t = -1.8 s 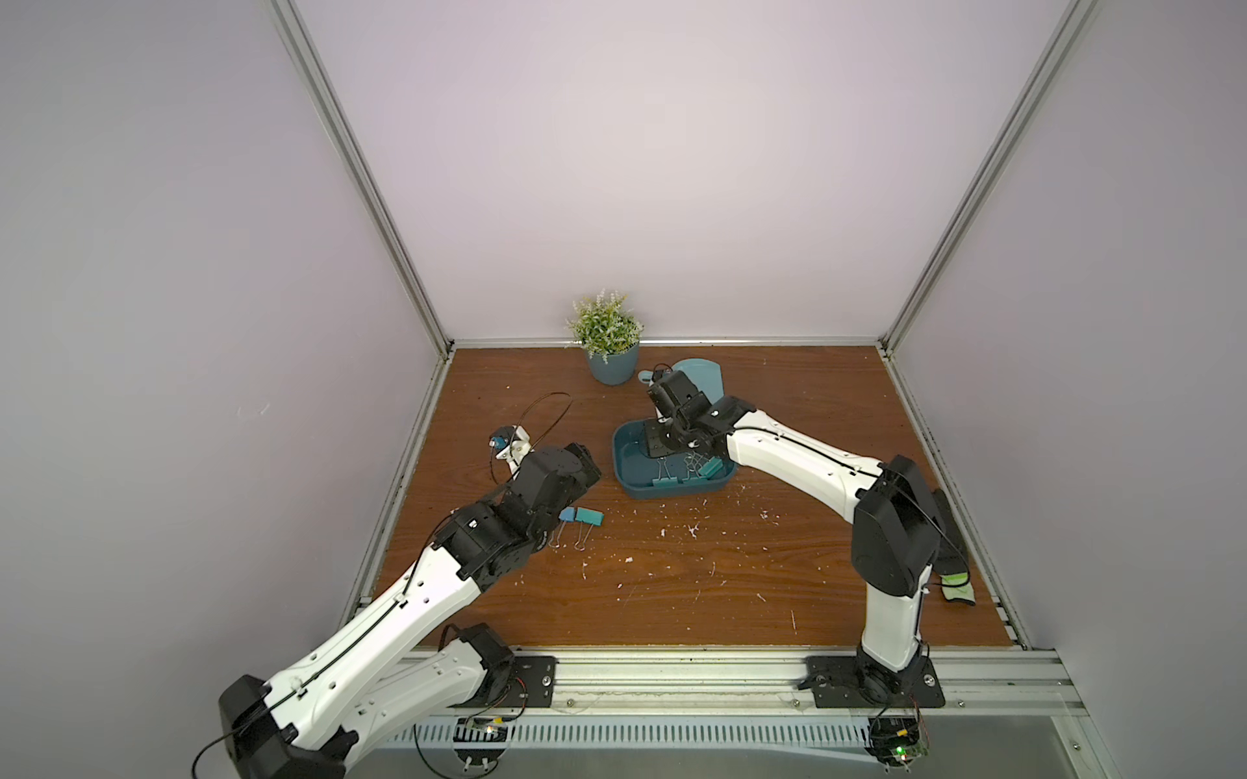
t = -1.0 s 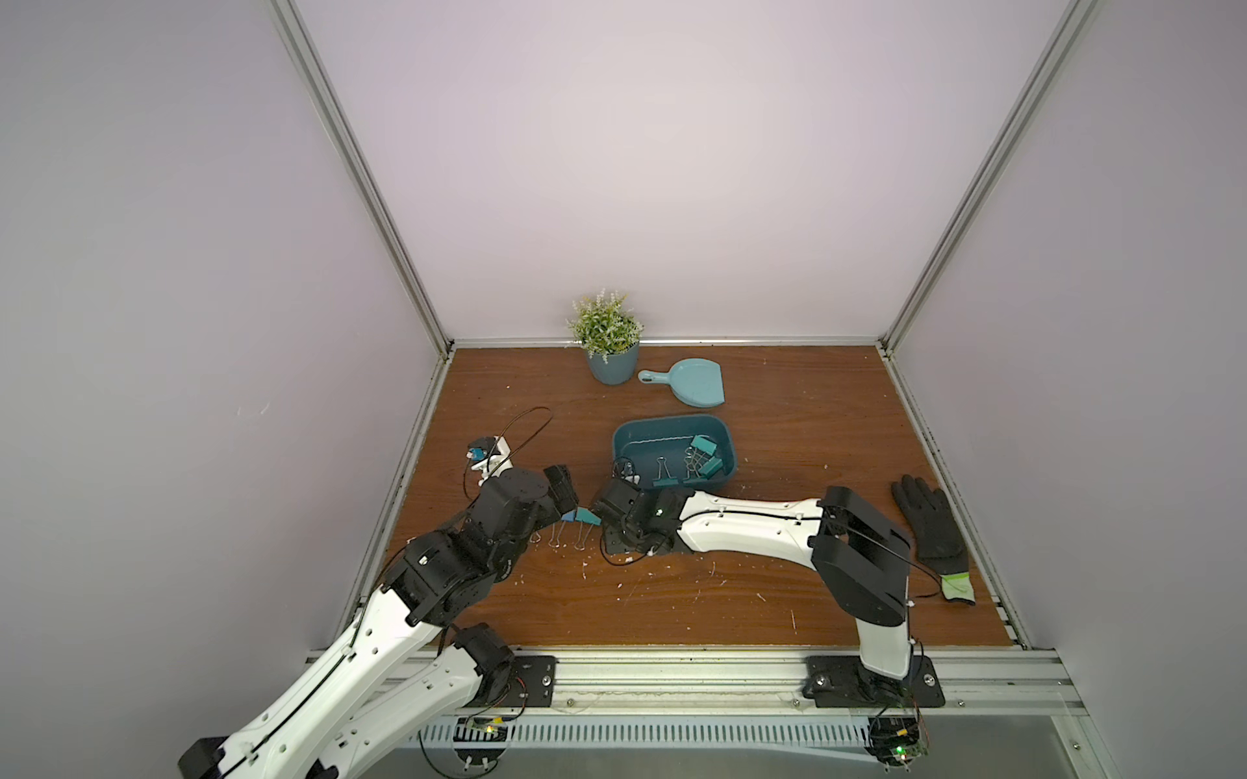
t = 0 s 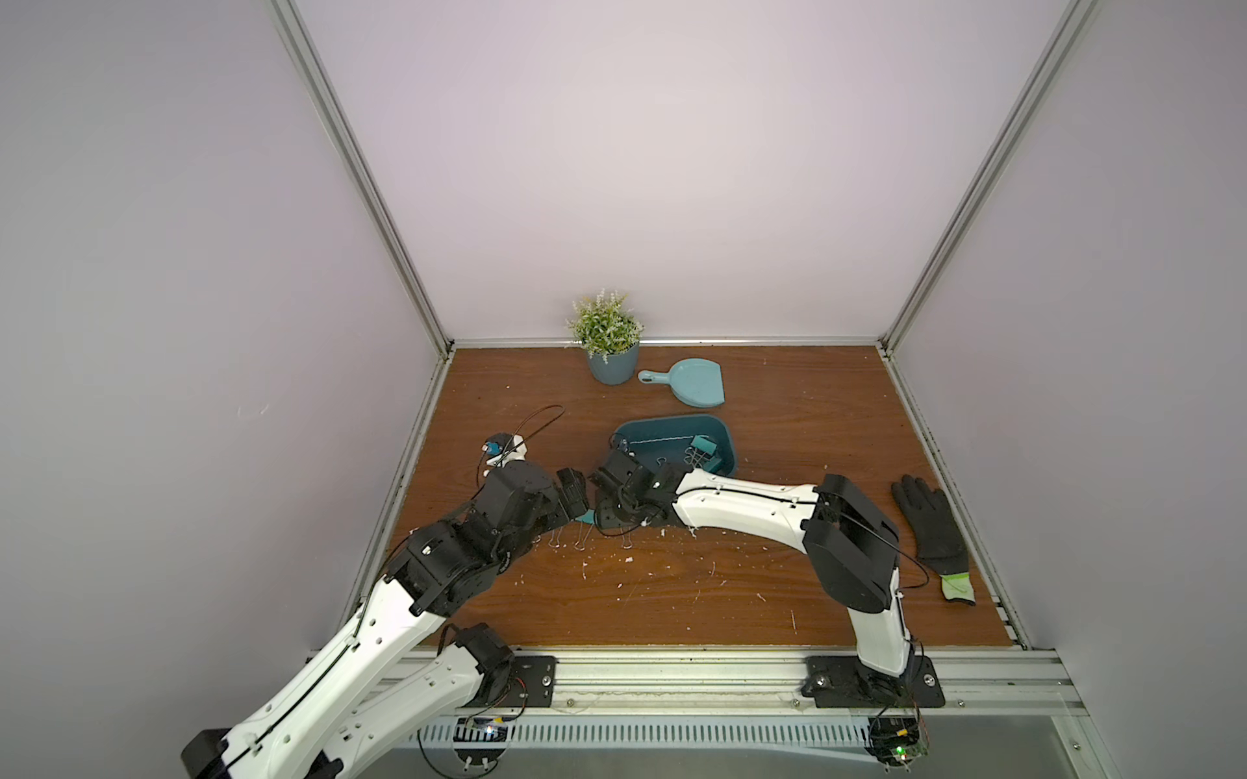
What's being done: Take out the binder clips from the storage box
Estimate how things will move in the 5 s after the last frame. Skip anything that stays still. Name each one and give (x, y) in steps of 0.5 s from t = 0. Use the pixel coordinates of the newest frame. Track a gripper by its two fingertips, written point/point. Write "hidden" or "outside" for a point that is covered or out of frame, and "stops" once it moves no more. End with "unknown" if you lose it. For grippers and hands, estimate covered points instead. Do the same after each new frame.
robot's left gripper: (538, 500)/(585, 478) (559, 496)/(606, 477) (585, 481)/(631, 468) (592, 462)/(638, 452) (587, 462)/(632, 450) (577, 463)/(621, 450) (579, 463)/(623, 450) (580, 461)/(624, 448) (580, 462)/(623, 449) (574, 464)/(618, 450) (554, 463)/(599, 448)
robot's right gripper: (602, 507)/(628, 504) (636, 455)/(664, 454) (677, 427)/(696, 427) (679, 441)/(711, 441) (682, 447)/(721, 454) (671, 431)/(707, 437) (670, 436)/(708, 438) (678, 432)/(714, 432) (682, 435)/(706, 434) (680, 435)/(702, 434) (654, 477)/(680, 476)

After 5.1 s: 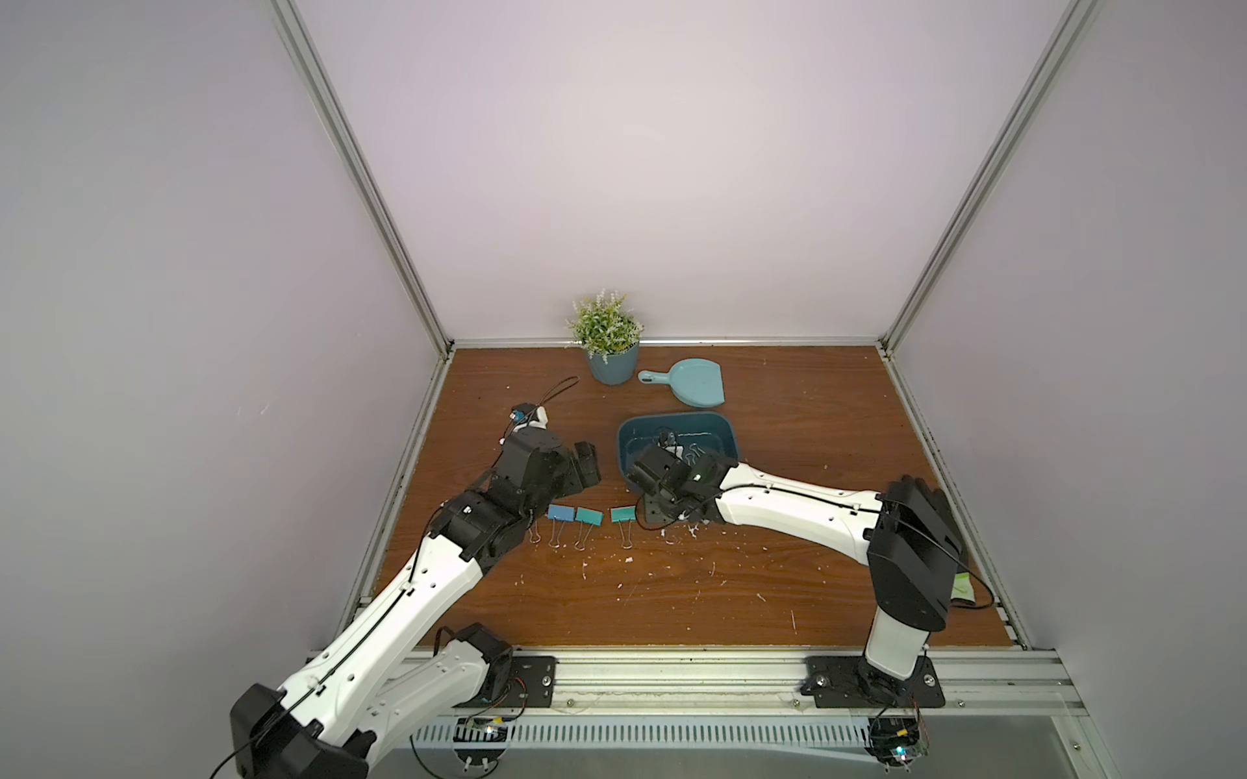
robot's left gripper: (548, 465)/(594, 449) (532, 486)/(579, 470) (532, 489)/(578, 473) (542, 489)/(588, 473) (597, 456)/(634, 443) (667, 441)/(690, 437) (682, 453)/(699, 450) (687, 452)/(693, 451) (679, 441)/(680, 440) (699, 457)/(710, 454) (695, 450)/(702, 449)
robot's right gripper: (655, 500)/(681, 499) (651, 520)/(676, 519) (642, 513)/(675, 513) (641, 484)/(689, 487) (706, 457)/(755, 464) (744, 440)/(792, 452) (757, 435)/(803, 449) stops

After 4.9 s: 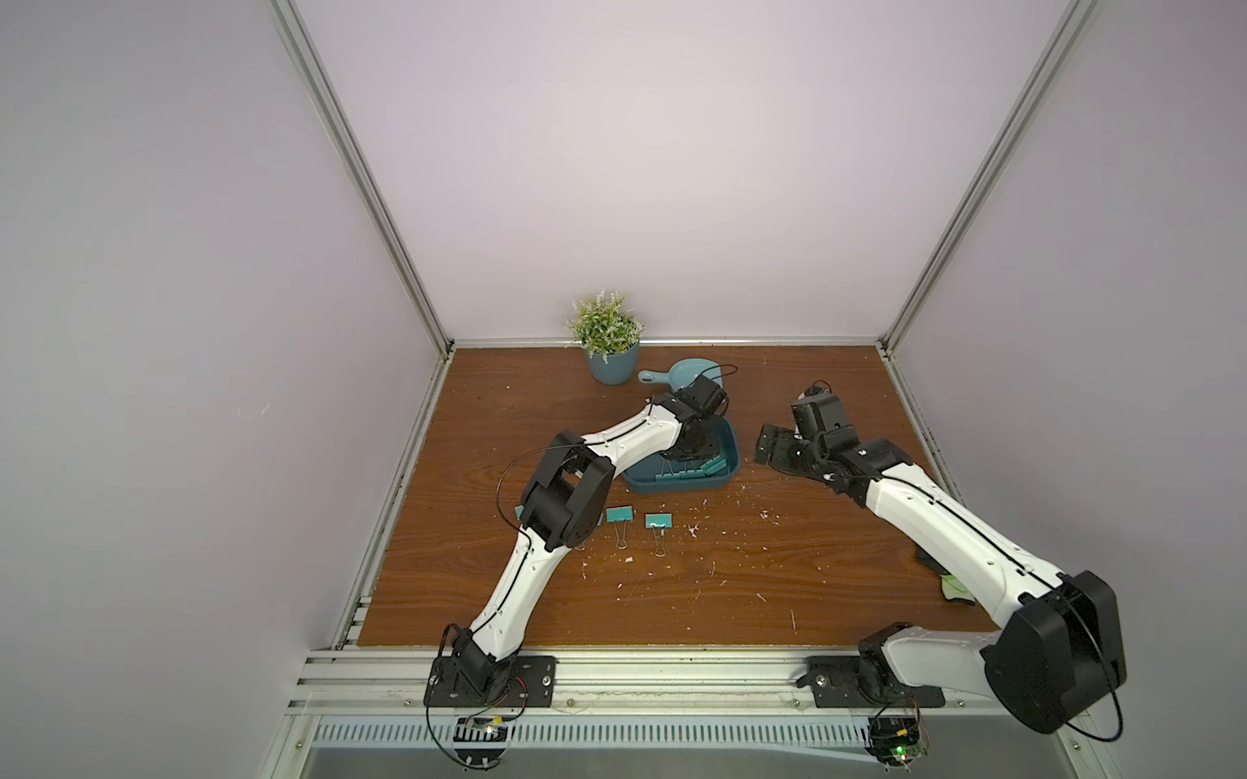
teal binder clip: (711, 464) (690, 460) (683, 453) (682, 452) (682, 452) (682, 452) (683, 454) (684, 446) (688, 458) (697, 523) (694, 535)
teal binder clip: (694, 473) (668, 471) stops
robot's left gripper: (697, 454)/(707, 452) (688, 439)/(688, 439) (678, 429)/(678, 429) (674, 410)/(678, 409) (600, 432)/(645, 418) (554, 441)/(597, 420) (549, 441)/(591, 419) (548, 443)/(590, 421) stops
robot's right gripper: (759, 442)/(805, 455) (758, 442)/(804, 455) (756, 442)/(801, 455) (745, 441)/(789, 452) (690, 427)/(707, 426) (677, 436)/(686, 435) (682, 443)/(687, 442) (686, 439)/(687, 439) (689, 435)/(689, 435) (705, 519)/(706, 519) (689, 520)/(702, 519)

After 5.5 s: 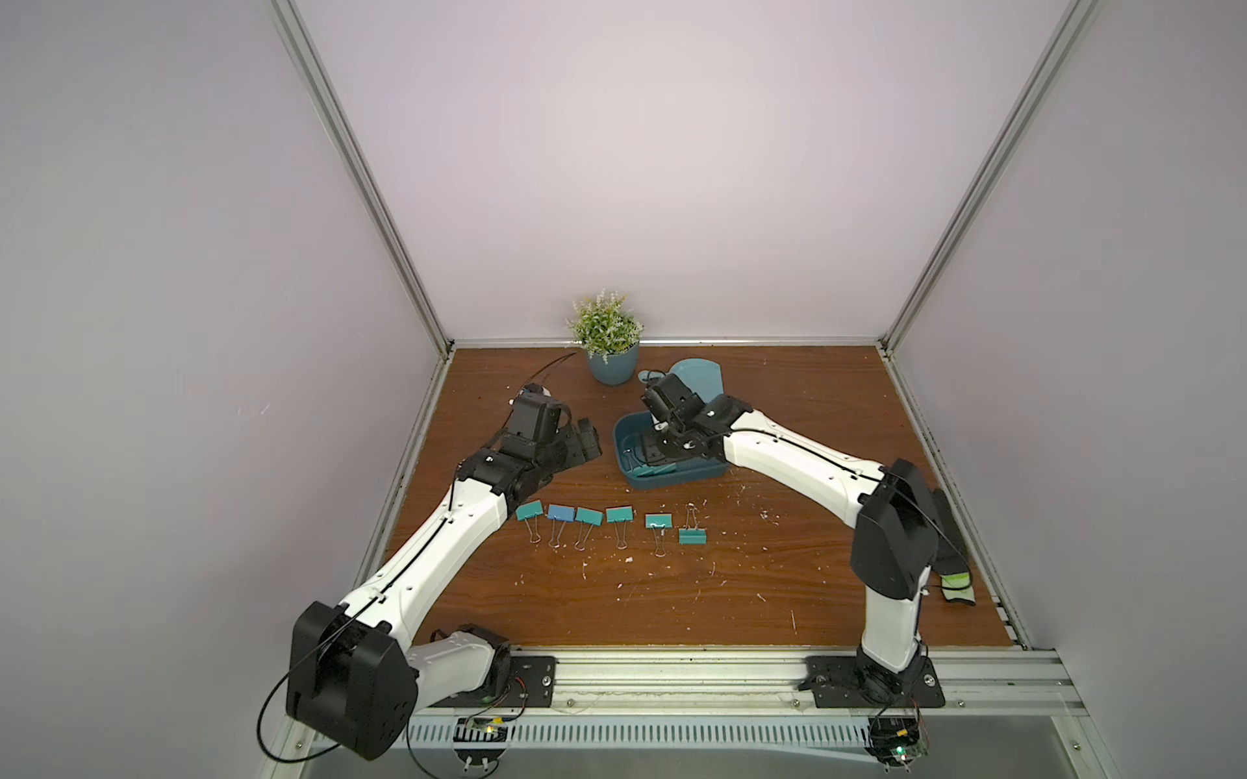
teal binder clip: (662, 465) (662, 465) (662, 465) (661, 464) (668, 465) (704, 500) (732, 528) stops
robot's left gripper: (553, 452)/(596, 433) (557, 446)/(600, 430) (557, 441)/(599, 425) (555, 441)/(597, 424) (556, 441)/(598, 424) (562, 449)/(603, 431) (579, 458)/(619, 444) (591, 463)/(623, 451) (571, 460)/(613, 443) (539, 468)/(582, 446) (536, 471)/(579, 449)
robot's right gripper: (650, 448)/(663, 445) (651, 450)/(661, 447) (655, 451)/(665, 448) (658, 450)/(658, 450) (663, 433)/(663, 433) (700, 441)/(701, 441) (734, 514)/(735, 513) (716, 502)/(730, 499) (653, 439)/(666, 436) (628, 452)/(640, 448) (635, 451)/(641, 449)

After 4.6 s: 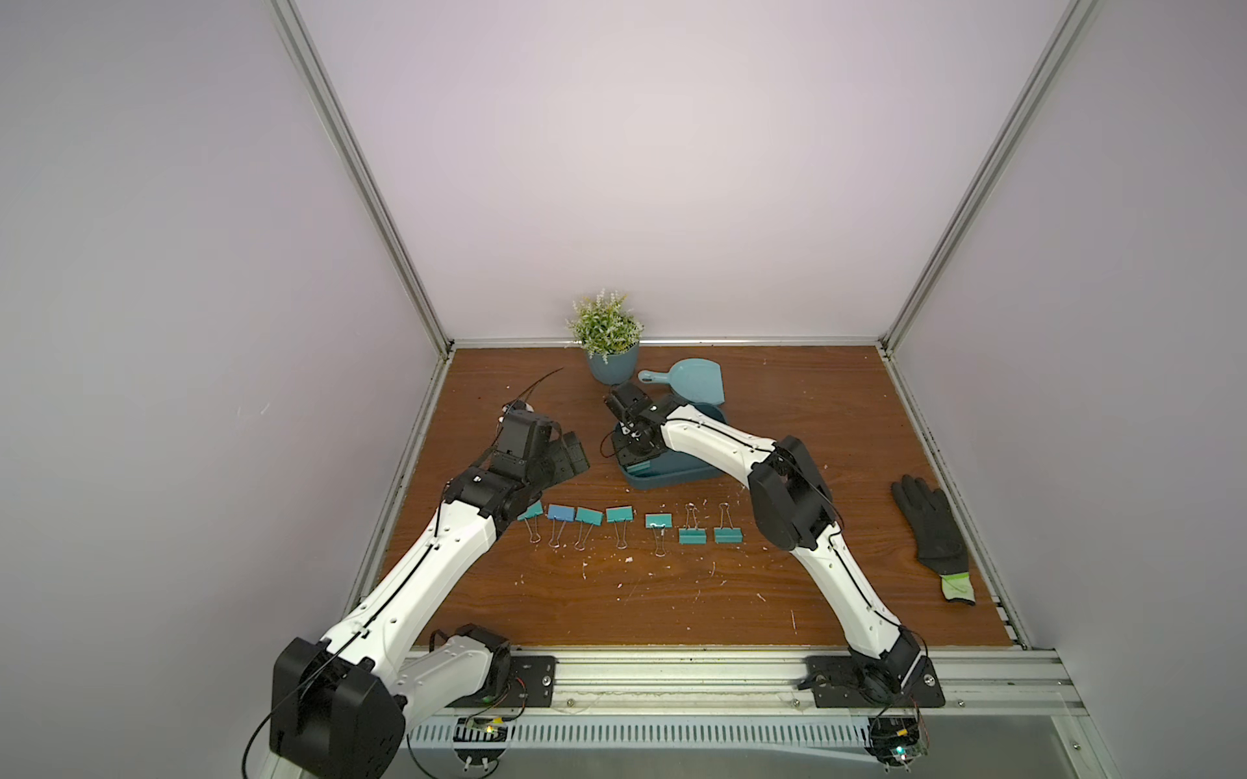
teal binder clip: (639, 465) (645, 465) (666, 456) (688, 445) (765, 516) (767, 532) stops
robot's left gripper: (538, 469)/(581, 447) (536, 471)/(579, 449) (537, 472)/(580, 450) (553, 472)/(592, 453) (598, 464)/(631, 452) (615, 465)/(643, 456) (619, 459)/(643, 453) (623, 458)/(625, 458) (616, 439)/(618, 439) (629, 428)/(631, 428) (628, 451)/(632, 450)
robot's right gripper: (628, 453)/(640, 449) (640, 451)/(645, 449) (657, 443)/(662, 442) (679, 419)/(685, 418) (761, 502)/(767, 501) (757, 517)/(763, 516) (745, 516)/(768, 514) (754, 488)/(775, 488) (760, 478)/(787, 479) (754, 477)/(801, 480) (760, 478)/(808, 483)

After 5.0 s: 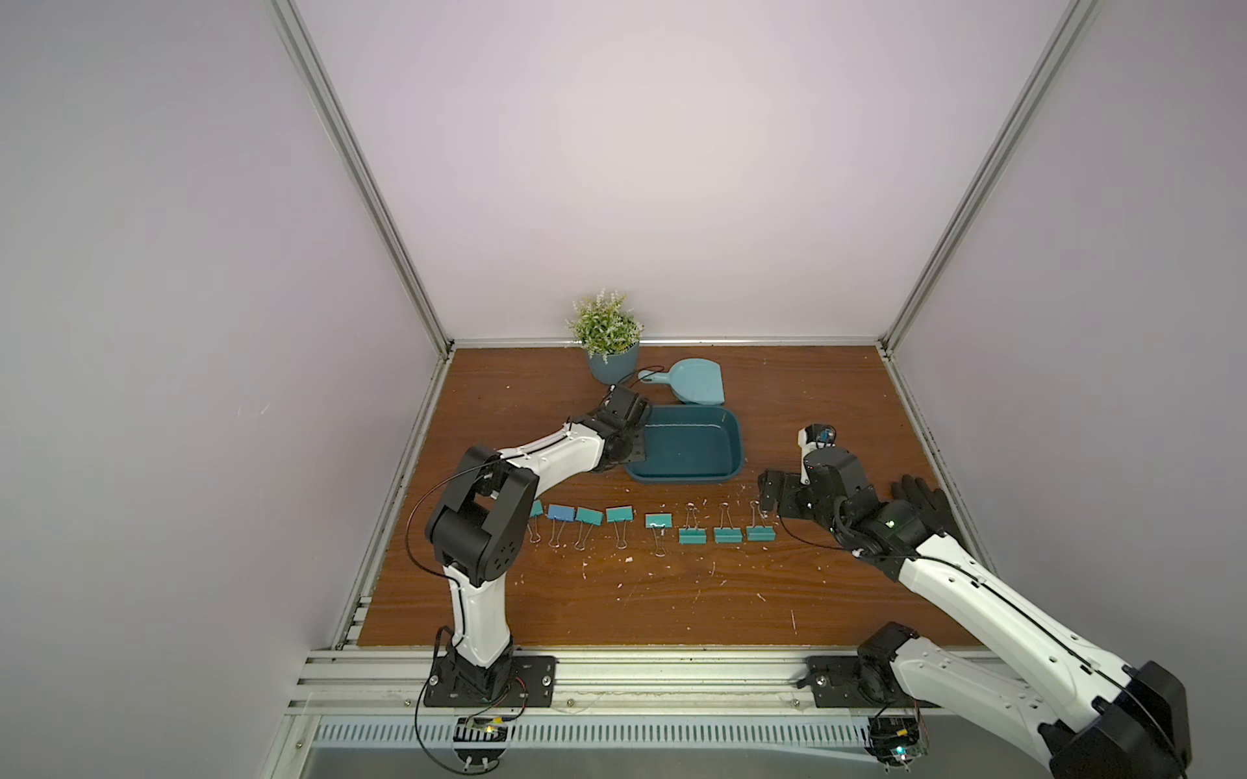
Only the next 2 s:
robot's left gripper: (628, 451)/(632, 450) (590, 424)/(635, 414) (461, 468)/(508, 445) (471, 469)/(518, 455) (477, 456)/(525, 446)
robot's right gripper: (760, 478)/(808, 483) (776, 470)/(826, 478) (824, 464)/(877, 475) (826, 459)/(876, 468) (817, 451)/(866, 456)

